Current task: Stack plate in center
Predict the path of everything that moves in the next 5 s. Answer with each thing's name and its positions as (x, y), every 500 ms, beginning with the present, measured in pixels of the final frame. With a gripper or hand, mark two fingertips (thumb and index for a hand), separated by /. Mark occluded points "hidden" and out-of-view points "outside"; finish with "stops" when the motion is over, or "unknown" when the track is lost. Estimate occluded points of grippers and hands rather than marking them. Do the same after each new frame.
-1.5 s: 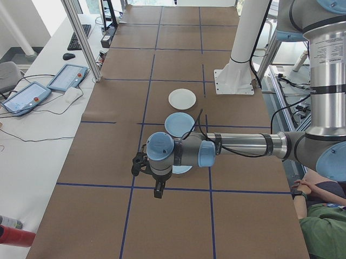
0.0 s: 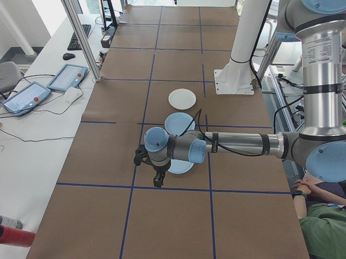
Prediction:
light blue plate: (179, 159) (179, 159) (179, 159) (180, 158) (181, 157) (183, 156) (186, 154) (183, 142) (181, 130) (179, 124) (179, 121)
robot gripper: (157, 187)/(159, 185) (162, 187)/(164, 185) (167, 187)/(168, 185) (170, 185)/(171, 183) (171, 182)/(173, 181) (173, 180)/(175, 179) (176, 178)/(178, 178) (174, 166)/(176, 166) (172, 154)/(174, 154) (173, 147)/(175, 146) (175, 142)/(177, 141)

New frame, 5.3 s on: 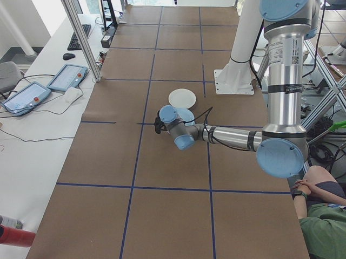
robot gripper: (177, 139)/(178, 139) (178, 138)/(180, 137) (179, 136)/(181, 134) (183, 123)/(185, 121) (187, 111)/(189, 109) (188, 111)/(190, 109) (188, 111)/(190, 109) (188, 110)/(190, 109) (186, 109)/(188, 108) (184, 108)/(186, 107) (182, 111)/(184, 110)
human hand on the right: (298, 180)/(292, 187) (301, 183)/(295, 189) stops

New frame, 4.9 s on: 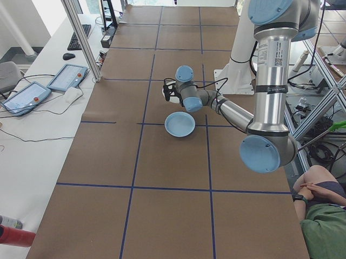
cream white plate: (176, 92) (178, 105) (180, 117) (180, 120) (180, 123) stops
robot gripper: (183, 107)/(184, 106) (181, 123)/(182, 121) (179, 137)/(181, 136) (178, 140)/(180, 139) (177, 143)/(179, 141) (172, 146)/(174, 144) (167, 150)/(169, 148) (159, 170)/(162, 167) (152, 189)/(154, 187) (150, 198)/(152, 196) (152, 201)/(154, 198)

